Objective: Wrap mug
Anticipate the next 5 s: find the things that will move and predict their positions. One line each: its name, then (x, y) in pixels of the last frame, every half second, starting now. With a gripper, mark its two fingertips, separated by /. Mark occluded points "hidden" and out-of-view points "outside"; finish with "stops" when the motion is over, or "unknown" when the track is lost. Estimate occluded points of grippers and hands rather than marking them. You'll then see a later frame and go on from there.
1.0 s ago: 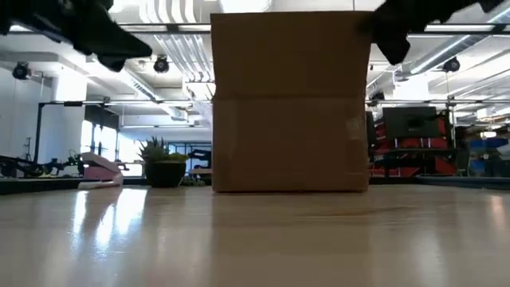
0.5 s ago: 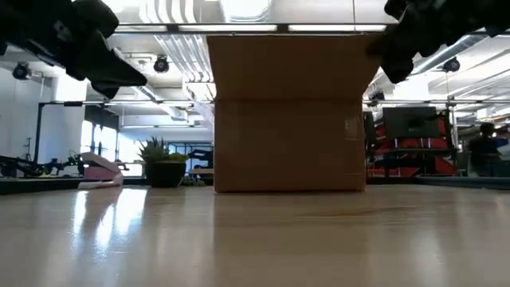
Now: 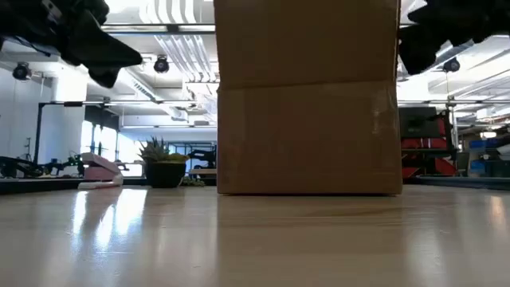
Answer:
left gripper: (143, 60)/(109, 88) (141, 59)/(109, 88) (133, 62)/(108, 94) (123, 66)/(105, 104) (128, 73)/(103, 109) (132, 77)/(102, 112) (128, 70)/(103, 110) (128, 67)/(103, 108) (129, 65)/(102, 107) (130, 65)/(103, 108) (112, 49)/(104, 103)
right gripper: (396, 33)/(412, 74) (398, 51)/(421, 95) (396, 74)/(424, 114) (396, 83)/(426, 119) (396, 86)/(426, 121) (396, 89)/(426, 122) stops

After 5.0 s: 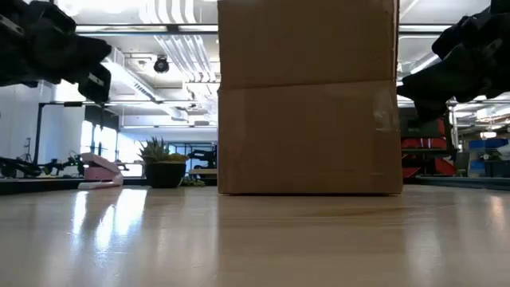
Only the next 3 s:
left gripper: (112, 49)/(104, 103) (115, 53)/(105, 103) (116, 55)/(106, 104) (118, 61)/(106, 109) (119, 72)/(107, 114) (121, 83)/(107, 120) (121, 92)/(106, 125)

